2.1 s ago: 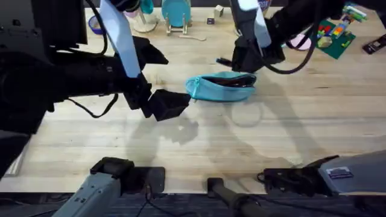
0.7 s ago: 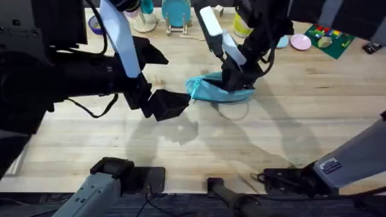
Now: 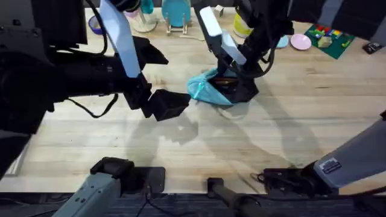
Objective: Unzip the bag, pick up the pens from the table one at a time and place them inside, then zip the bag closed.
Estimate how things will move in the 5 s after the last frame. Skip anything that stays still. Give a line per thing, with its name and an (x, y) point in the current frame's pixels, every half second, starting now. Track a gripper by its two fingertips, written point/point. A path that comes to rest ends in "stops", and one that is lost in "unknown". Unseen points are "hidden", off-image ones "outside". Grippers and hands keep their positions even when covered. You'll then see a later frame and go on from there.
robot's left gripper: (168, 63)/(188, 92) (168, 62)/(188, 92) (167, 63)/(187, 93) (161, 76)/(181, 104) (146, 79)/(165, 112) (138, 76)/(156, 110) (152, 76)/(158, 108) stops
robot's right gripper: (228, 99)/(219, 76) (225, 83)/(222, 58) (215, 72)/(225, 52) (228, 55)/(246, 30) (237, 47)/(256, 23) (237, 47)/(256, 23) (237, 47)/(257, 23) (230, 44)/(256, 33) (221, 62)/(253, 48) (193, 80)/(229, 79) (187, 83)/(224, 94)

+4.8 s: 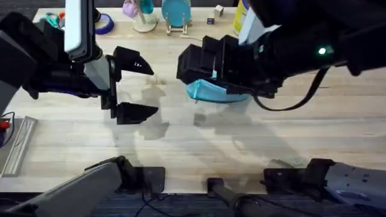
robot's right gripper: (190, 79)/(228, 89) (186, 89)/(220, 98) (179, 87)/(210, 96) (182, 80)/(211, 88) (187, 84)/(207, 90) (192, 84)/(204, 88) (196, 85)/(200, 86) (200, 84)/(200, 84) (201, 72)/(201, 72) stops

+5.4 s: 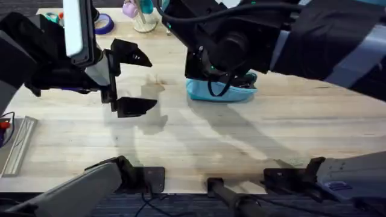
robot's left gripper: (152, 67)/(157, 99) (154, 67)/(158, 98) (163, 66)/(167, 92) (192, 69)/(190, 97) (200, 70)/(197, 97) (200, 70)/(197, 97) (199, 76)/(198, 91) (198, 83)/(198, 83) stops
robot's right gripper: (202, 71)/(202, 72) (202, 71)/(202, 72) (202, 71)/(202, 71) (202, 71)/(202, 71) (201, 72)/(202, 72) (201, 72)/(202, 72) (201, 72)/(202, 72) (201, 72)/(201, 72) (205, 73)/(205, 73) (223, 71)/(224, 71) (244, 70)/(245, 70)

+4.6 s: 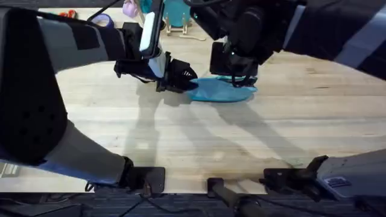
robot's left gripper: (198, 83)/(198, 83) (198, 83)/(198, 83) (198, 83)/(198, 83) (198, 84)/(198, 84) (199, 84)/(199, 84) (199, 84)/(199, 84) (199, 84)/(199, 84) (199, 84)/(199, 84) (199, 82)/(198, 85) (200, 71)/(197, 97) (196, 69)/(195, 97)
robot's right gripper: (228, 71)/(228, 71) (247, 69)/(247, 69) (264, 64)/(264, 64) (266, 80)/(267, 80) (264, 86)/(264, 86) (265, 73)/(270, 75) (256, 62)/(290, 60) (260, 91)/(288, 74) (262, 96)/(289, 76) stops

